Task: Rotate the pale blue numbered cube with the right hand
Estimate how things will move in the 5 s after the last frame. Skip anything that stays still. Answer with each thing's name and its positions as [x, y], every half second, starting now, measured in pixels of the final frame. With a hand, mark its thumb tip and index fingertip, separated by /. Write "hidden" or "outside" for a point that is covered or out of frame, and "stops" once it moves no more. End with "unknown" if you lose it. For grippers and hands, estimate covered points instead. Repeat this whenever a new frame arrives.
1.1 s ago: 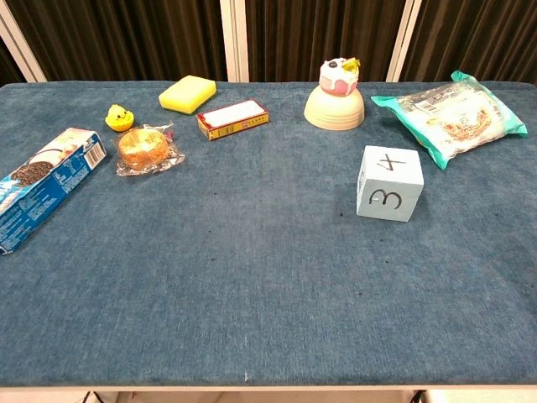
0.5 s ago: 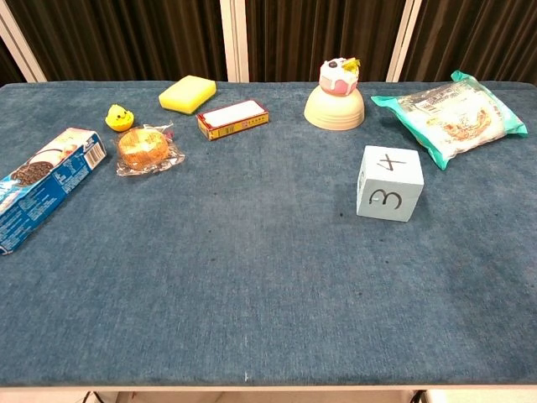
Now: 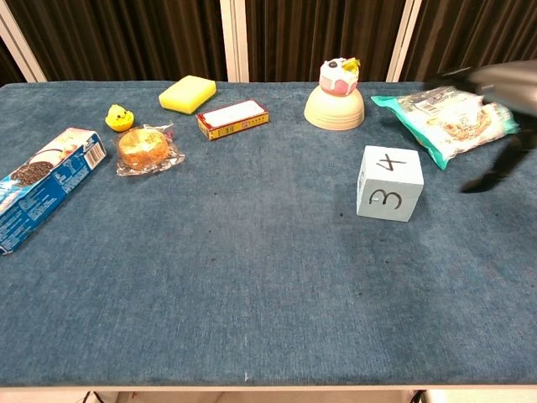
pale blue numbered cube: [388, 182] [388, 182] [386, 180] [373, 167] [361, 152] [375, 168] [376, 178] [387, 179] [387, 179] [384, 172] [377, 156]
black and silver robot hand: [462, 190]/[424, 86] [395, 201]/[364, 118] [376, 200]/[355, 145] [363, 187]/[345, 146] [354, 168]/[336, 123] [375, 183]/[356, 136] [383, 194]/[359, 128] [416, 193]/[377, 113] [415, 199]/[363, 124] [390, 199]/[351, 133] [375, 179]/[361, 122]

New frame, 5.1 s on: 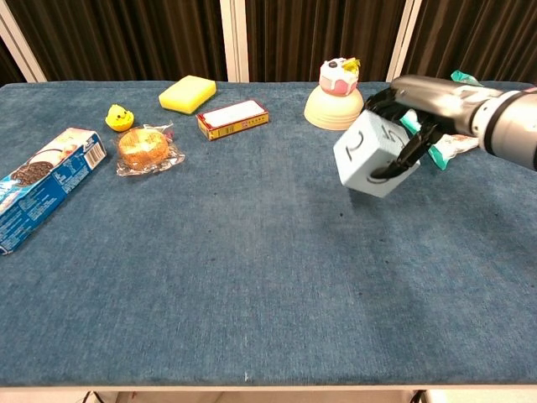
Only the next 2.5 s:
pale blue numbered cube: [376, 153] [382, 148] [372, 168] [373, 182] stops
black and silver robot hand: [373, 175]/[362, 120] [378, 162]/[380, 116] [370, 182]/[373, 137] [368, 205]/[365, 137] [422, 188]/[408, 99] outside

